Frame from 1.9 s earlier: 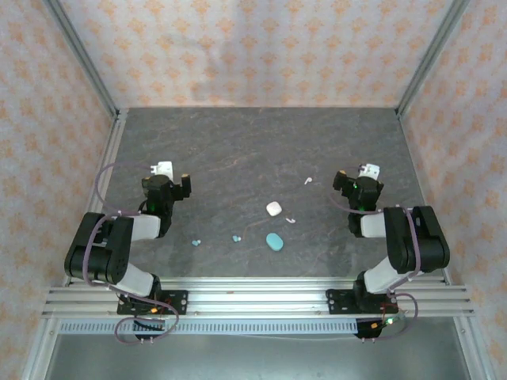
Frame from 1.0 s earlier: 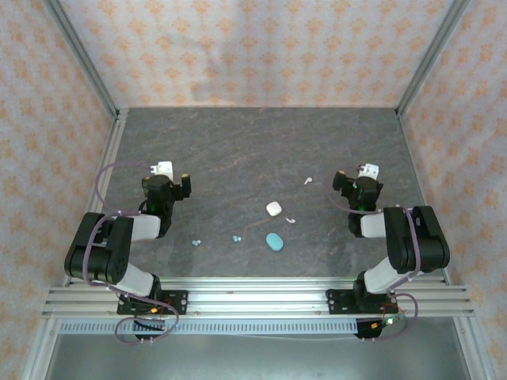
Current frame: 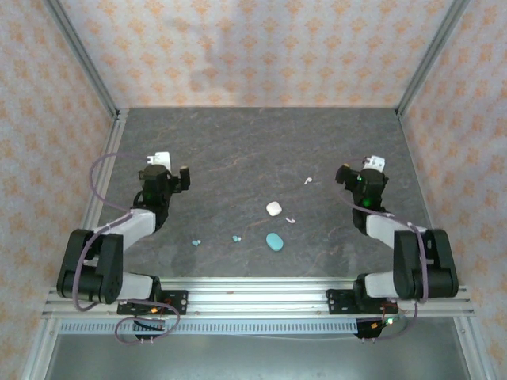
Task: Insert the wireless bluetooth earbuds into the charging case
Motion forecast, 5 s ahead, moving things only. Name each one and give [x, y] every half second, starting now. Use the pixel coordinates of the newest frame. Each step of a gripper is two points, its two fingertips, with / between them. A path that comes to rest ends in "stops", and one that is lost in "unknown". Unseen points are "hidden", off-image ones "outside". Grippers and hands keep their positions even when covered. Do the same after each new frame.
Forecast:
light blue charging case: [274, 241] [274, 241] [274, 241] [274, 241] [270, 232] [263, 211] [261, 203] [263, 199] [261, 193] [249, 180] [247, 173]
robot's left gripper: [153, 170]/[181, 169] [139, 172]/[169, 165] [155, 188]/[184, 182] [173, 194]/[199, 191] [178, 191]/[203, 189] [199, 184]/[216, 181] [243, 195]/[252, 192] [263, 197]/[267, 195] [264, 188]/[267, 186] [244, 175]/[246, 172] [242, 164]/[243, 161]
robot's right gripper: [347, 166]/[374, 174] [299, 181]/[325, 182] [272, 235]/[292, 229] [265, 244]/[282, 237] [272, 246]/[281, 241] [261, 221]/[268, 215] [261, 209]/[267, 203] [263, 209]/[270, 202] [263, 203]/[278, 190] [264, 181]/[279, 182] [251, 162]/[258, 171]

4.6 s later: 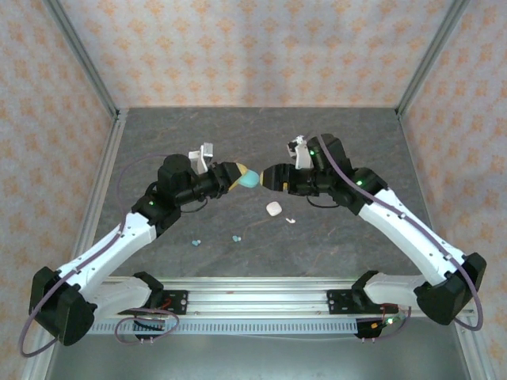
light blue charging case: [248, 178] [247, 173] [245, 167] [245, 163] [252, 158] [257, 157] [257, 161] [257, 164] stops
robot's left gripper: [243, 173]/[245, 170] [241, 164]/[243, 160] [240, 161]/[241, 157] [239, 159]/[240, 155] [226, 161]/[238, 155] [231, 161]/[245, 184] [250, 163]/[257, 181] [253, 160]/[258, 176] [255, 159]/[259, 174] stops
robot's right gripper: [262, 180]/[276, 182] [251, 161]/[257, 170] [248, 161]/[252, 170] [246, 161]/[249, 166] [257, 154]/[259, 158] [262, 159]/[263, 162] [262, 163]/[263, 166] stops

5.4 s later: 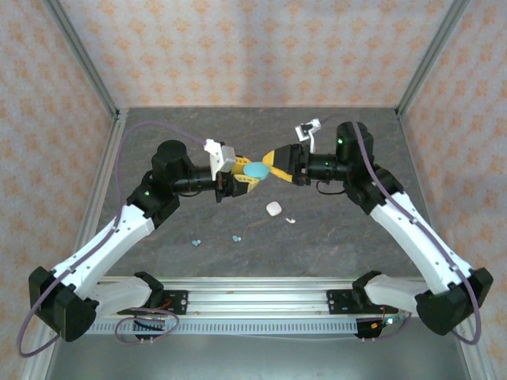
light blue charging case: [256, 171] [250, 175] [249, 178] [245, 177] [242, 175] [242, 172] [249, 183] stops
robot's left gripper: [255, 167]/[257, 178] [249, 172]/[250, 183] [248, 176]/[249, 186] [246, 175]/[247, 185] [243, 174]/[244, 184] [241, 171]/[243, 181] [248, 183]/[249, 192] stops
robot's right gripper: [264, 161]/[270, 169] [267, 182]/[272, 172] [257, 187]/[261, 178] [253, 179]/[255, 175] [250, 173]/[251, 171] [250, 164]/[252, 164] [261, 154]/[265, 160] [269, 181]/[277, 171] [256, 201]/[267, 181] [257, 194]/[269, 177] [252, 188]/[263, 173]

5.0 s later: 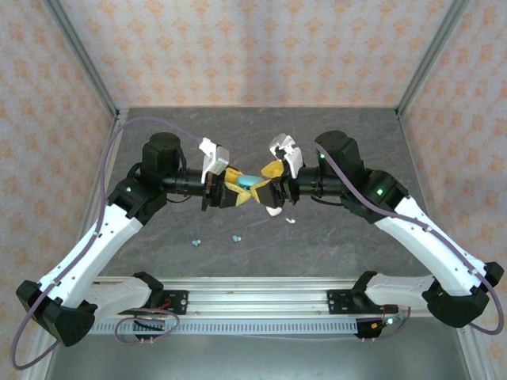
light blue charging case: [250, 185] [249, 185] [246, 188] [246, 194] [248, 196] [252, 193] [251, 194] [252, 195] [252, 195] [238, 191] [217, 181]
robot's left gripper: [249, 184]/[250, 193] [249, 186]/[249, 196] [246, 191]/[245, 202] [240, 184]/[243, 211] [245, 183]/[248, 208] [248, 187]/[251, 210] [250, 188]/[253, 211] [252, 194]/[253, 210] [252, 199]/[252, 208] [240, 194]/[243, 201] [212, 194]/[217, 199]
robot's right gripper: [253, 188]/[263, 173] [252, 180]/[257, 171] [249, 179]/[250, 178] [248, 184]/[249, 182] [252, 184]/[253, 182] [255, 183]/[256, 180] [254, 185]/[255, 182] [254, 185]/[255, 183] [253, 187]/[255, 181] [248, 186]/[259, 171] [262, 195]/[272, 191]

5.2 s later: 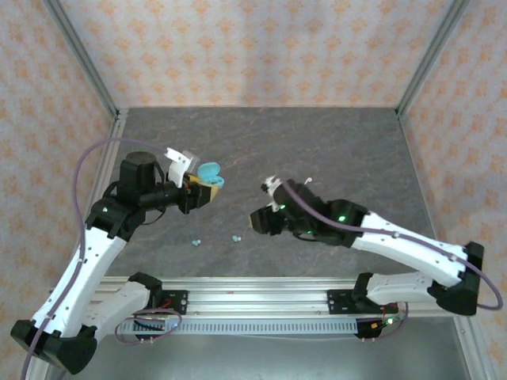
light blue charging case: [211, 176] [211, 159] [215, 150] [216, 149] [217, 147] [219, 147] [219, 147] [219, 150] [217, 158] [220, 170] [226, 179]
robot's left gripper: [209, 184]/[215, 188] [209, 167]/[215, 171] [214, 158]/[220, 160] [217, 156]/[223, 158] [216, 154]/[222, 156] [216, 154]/[223, 157] [218, 154]/[224, 156] [215, 156]/[221, 160] [217, 166]/[222, 171] [218, 175]/[223, 182] [225, 181]/[229, 190]
robot's right gripper: [253, 217]/[263, 213] [209, 247]/[215, 243] [198, 249]/[204, 243] [188, 245]/[194, 237] [194, 248]/[199, 240] [194, 247]/[198, 240] [196, 244]/[197, 241] [213, 237]/[214, 236] [228, 229]/[229, 228] [255, 196]/[257, 196] [243, 187]/[245, 187]

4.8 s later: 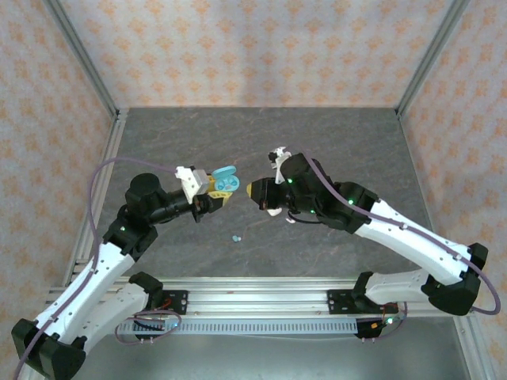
light blue charging case: [226, 179] [226, 180] [227, 180] [227, 181] [227, 182] [227, 183] [226, 182] [215, 189] [197, 199] [189, 205] [187, 206]
light blue earbud: hidden hidden hidden hidden hidden hidden [221, 188] [211, 194] [194, 205] [186, 211] [184, 213]
robot's left gripper: [225, 182]/[229, 190] [225, 181]/[230, 190] [226, 182]/[231, 191] [226, 182]/[231, 191] [226, 183]/[231, 192] [226, 184]/[231, 193] [226, 184]/[230, 193] [215, 190]/[220, 198] [193, 203]/[200, 211] [188, 211]/[195, 218] [184, 212]/[191, 219]
robot's right gripper: [251, 188]/[253, 188] [234, 185]/[235, 185] [224, 185]/[226, 185] [222, 184]/[223, 184] [220, 186]/[224, 185] [221, 186]/[229, 185] [223, 186]/[231, 185] [246, 188]/[254, 186] [248, 220]/[256, 218] [237, 246]/[243, 243] [233, 245]/[238, 242]

